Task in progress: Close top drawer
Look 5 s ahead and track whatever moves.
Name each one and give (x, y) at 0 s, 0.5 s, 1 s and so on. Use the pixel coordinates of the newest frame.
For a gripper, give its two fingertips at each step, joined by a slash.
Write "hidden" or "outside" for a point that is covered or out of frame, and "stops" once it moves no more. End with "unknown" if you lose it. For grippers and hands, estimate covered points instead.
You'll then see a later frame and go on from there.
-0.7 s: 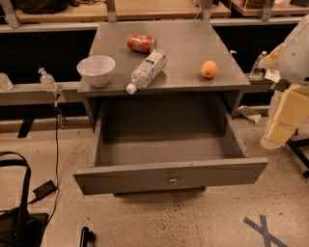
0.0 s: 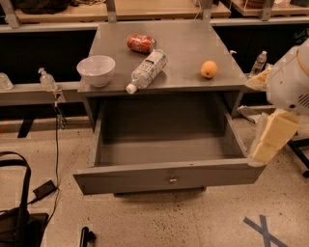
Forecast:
grey wooden drawer with metal knob: (168, 144) (168, 144) (168, 144) (168, 144) (168, 144) (168, 144) (168, 144) (168, 143) (167, 138) (166, 133) (166, 132)
white robot gripper with yellow fingers: (246, 84)/(254, 164) (233, 100)/(241, 177) (219, 116)/(227, 191) (206, 139)/(212, 210) (195, 168)/(196, 219) (190, 187)/(189, 214) (193, 191)/(193, 204) (196, 190)/(197, 193) (196, 178)/(197, 181) (194, 169)/(195, 172) (193, 168)/(194, 171)

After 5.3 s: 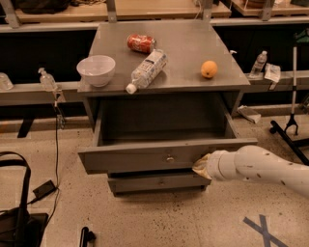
grey wooden drawer with metal knob: (166, 132) (165, 127) (164, 123) (163, 119) (163, 115) stops
white robot gripper with yellow fingers: (193, 167)/(194, 170) (191, 159)/(192, 162) (190, 151)/(190, 154) (188, 142)/(188, 145) (185, 135)/(185, 138) (185, 139)/(186, 142) (186, 143)/(186, 146) (185, 144)/(185, 148) (184, 146)/(183, 149) (190, 136)/(182, 159) (197, 125)/(181, 169)

